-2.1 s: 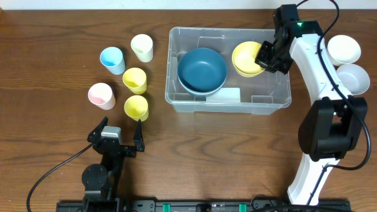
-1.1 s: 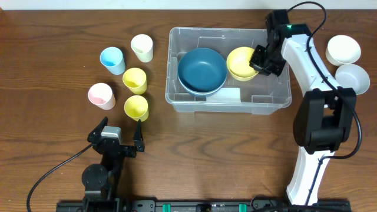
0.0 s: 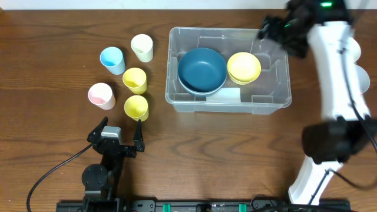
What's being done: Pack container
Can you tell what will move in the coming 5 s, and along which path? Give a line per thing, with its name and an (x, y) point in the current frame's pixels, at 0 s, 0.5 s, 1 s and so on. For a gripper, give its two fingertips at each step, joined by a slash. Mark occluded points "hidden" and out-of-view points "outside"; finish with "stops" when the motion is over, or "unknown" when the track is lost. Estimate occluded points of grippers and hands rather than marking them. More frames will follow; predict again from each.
grey bowl: (352, 79) (352, 79) (351, 79) (352, 79) (351, 79) (351, 79) (351, 79) (350, 84) (350, 90) (349, 96) (318, 67)
robot's right gripper: (263, 35)/(291, 49) (372, 56)/outside (365, 87)/outside (351, 69)/outside (325, 74)/(353, 77) (322, 80)/(349, 81) (324, 83)/(349, 85) (326, 87)/(342, 88) (330, 89)/(337, 90) (334, 92)/(334, 92) (348, 44)/(348, 44)

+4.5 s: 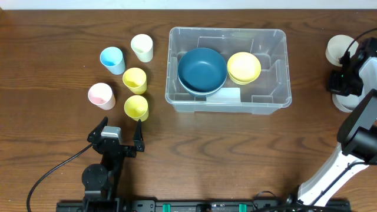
grey bowl: (349, 97) (316, 65) (283, 36) (267, 46) (250, 57) (247, 61) (244, 65) stops
robot's right gripper: (334, 92)/(334, 92) (346, 38)/(346, 38) (249, 26)/(249, 26) (239, 47)/(239, 47) (233, 59)/(233, 59) (232, 65)/(232, 65) (231, 65)/(234, 64) (223, 43)/(253, 38) (330, 17)/(361, 33) (350, 30)/(367, 54) (347, 41)/(360, 64)

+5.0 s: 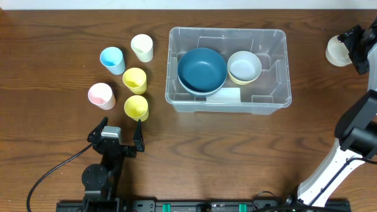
white bowl: (343, 51) (343, 51) (343, 51) (344, 56) (346, 64) (347, 67) (354, 30) (318, 39) (281, 48) (244, 57) (243, 58)
robot's right gripper: (346, 41)/(360, 64) (343, 52)/(355, 74) (344, 59)/(355, 81) (350, 70)/(359, 88) (353, 77)/(356, 83) (354, 80)/(354, 80) (362, 44)/(362, 44) (291, 24)/(291, 24) (269, 47)/(269, 47) (261, 63)/(261, 63) (258, 62)/(261, 63)

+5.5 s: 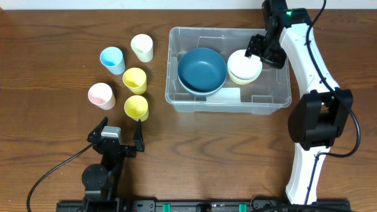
robot's left gripper: (108, 118)/(139, 121) (108, 118)/(139, 121) (108, 118)/(139, 121) (108, 118)/(139, 121) (108, 118)/(139, 121) (108, 118)/(139, 121) (108, 118)/(139, 121) (108, 118)/(139, 121) (107, 120)/(139, 123) (96, 103)/(131, 103) (94, 103)/(123, 90)
robot's right gripper: (250, 57)/(271, 65) (303, 33)/(334, 53) (340, 69)/(371, 96) (316, 101)/(340, 126) (314, 102)/(338, 127) stops

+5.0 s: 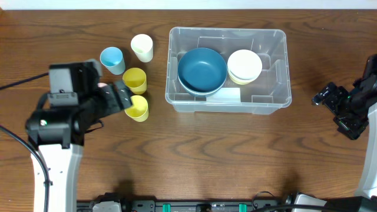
pink cup: (102, 96) (102, 96) (104, 97) (108, 102) (105, 109) (103, 114) (111, 111) (115, 109) stops
robot's left gripper: (97, 101)/(127, 90) (79, 115)/(101, 92) (82, 120)/(103, 98) (85, 124)/(105, 104) (81, 128)/(101, 108) (92, 121)/(93, 120) (91, 121)/(97, 115) (91, 119)/(101, 109) (91, 118)/(101, 108) (90, 111)/(101, 97) (102, 115)/(111, 101)

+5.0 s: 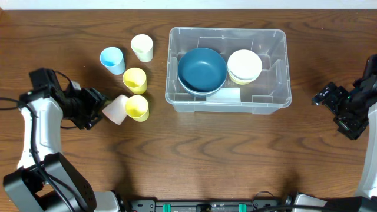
pink cup: (117, 110) (118, 110) (119, 110) (119, 109) (118, 109) (118, 108) (119, 106) (115, 108) (104, 108) (82, 105) (107, 80)
robot's left gripper: (102, 116)/(111, 102) (109, 120)/(117, 106) (107, 114)/(115, 100) (107, 113)/(115, 99) (109, 110)/(116, 97) (111, 107)/(115, 99) (111, 104)/(113, 99) (113, 99)/(114, 99) (103, 102)/(103, 102) (79, 98)/(79, 97) (111, 78)/(112, 78)

